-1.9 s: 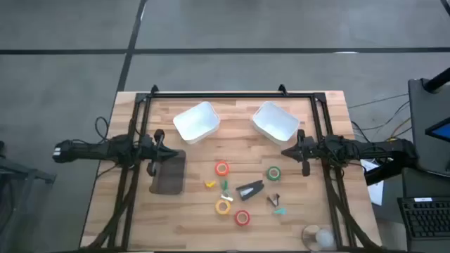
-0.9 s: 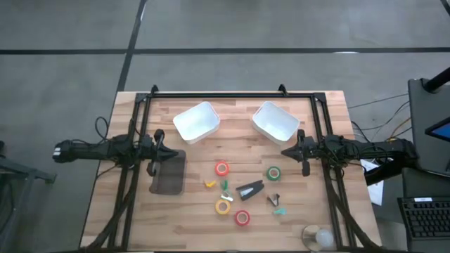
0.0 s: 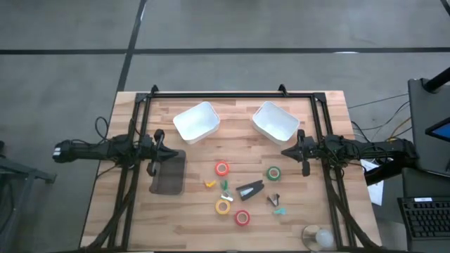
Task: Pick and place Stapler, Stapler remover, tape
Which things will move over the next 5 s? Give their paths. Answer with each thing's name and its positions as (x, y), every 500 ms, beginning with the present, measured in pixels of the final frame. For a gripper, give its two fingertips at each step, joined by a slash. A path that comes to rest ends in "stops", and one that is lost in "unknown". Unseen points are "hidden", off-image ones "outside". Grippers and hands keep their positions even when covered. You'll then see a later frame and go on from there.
robot's right gripper: (281, 153)/(281, 153) (281, 153)/(281, 153) (281, 153)/(281, 153) (281, 152)/(281, 152) (285, 145)/(285, 145) (279, 157)/(281, 153) (279, 167)/(281, 163) (278, 170)/(282, 164) (275, 169)/(278, 164) (271, 170)/(277, 163) (267, 174)/(273, 166)

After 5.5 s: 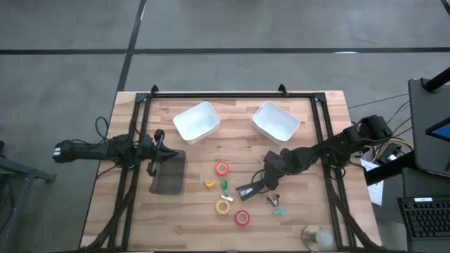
green tape roll: (267, 175) (264, 174) (264, 174) (264, 174) hidden hidden hidden hidden hidden (281, 129) (281, 129)
robot's right gripper: (267, 174)/(271, 168) (263, 170)/(264, 169) (264, 171)/(266, 167) (263, 173)/(267, 167) (263, 167)/(264, 166) (263, 142)/(264, 140) (279, 125)/(281, 123) (281, 128)/(284, 126) (275, 126)/(282, 122) (248, 181)/(248, 172) (237, 212)/(236, 202)

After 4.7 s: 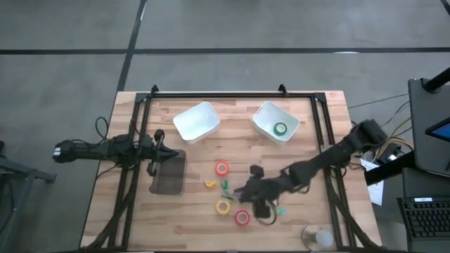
red tape roll: (242, 218) (242, 218) (242, 218) (242, 217) (241, 215) hidden hidden hidden (280, 124) hidden hidden
robot's right gripper: (242, 200)/(241, 190) (241, 213)/(239, 204) (240, 214)/(238, 206) (240, 213)/(238, 208) (240, 201)/(240, 199) (251, 141)/(252, 139) (278, 111)/(280, 110) (283, 120)/(284, 119) (281, 123)/(284, 121) (274, 122)/(280, 118) (246, 134)/(252, 129)

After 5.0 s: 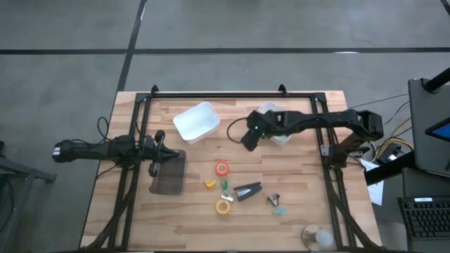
robot's right gripper: (246, 134)/(252, 129) (227, 154)/(231, 147) (224, 160)/(227, 153) (223, 164)/(226, 156) (223, 166)/(226, 159) (222, 168)/(224, 161) (220, 170)/(222, 163) (221, 170)/(223, 162) (222, 170)/(225, 164) (224, 168)/(225, 166) (233, 156)/(233, 155)

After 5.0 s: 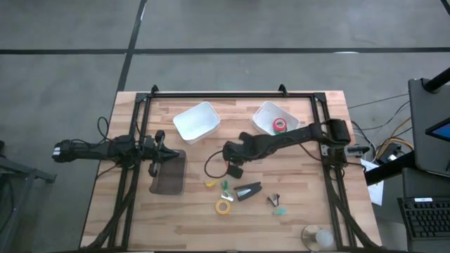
robot's right gripper: (233, 156)/(233, 155) (256, 124)/(257, 123) (267, 114)/(268, 113) (268, 116)/(269, 115) (267, 118)/(270, 115) (261, 125)/(266, 121) (227, 181)/(226, 173) (218, 203)/(216, 195) (219, 205)/(217, 198) (220, 203)/(218, 199) (220, 201)/(220, 199)

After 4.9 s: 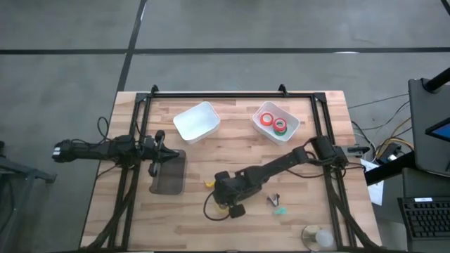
yellow tape roll: (222, 204) (229, 191) hidden hidden hidden hidden (267, 117) (267, 117) hidden hidden (266, 117)
robot's right gripper: (220, 201)/(219, 200) (219, 188)/(219, 187) (244, 133)/(244, 132) (263, 109)/(264, 107) (271, 110)/(272, 109) (269, 113)/(270, 112) (269, 114)/(270, 113) (267, 115)/(271, 112) (263, 120)/(270, 114) (255, 132)/(261, 126) (243, 163)/(245, 154)

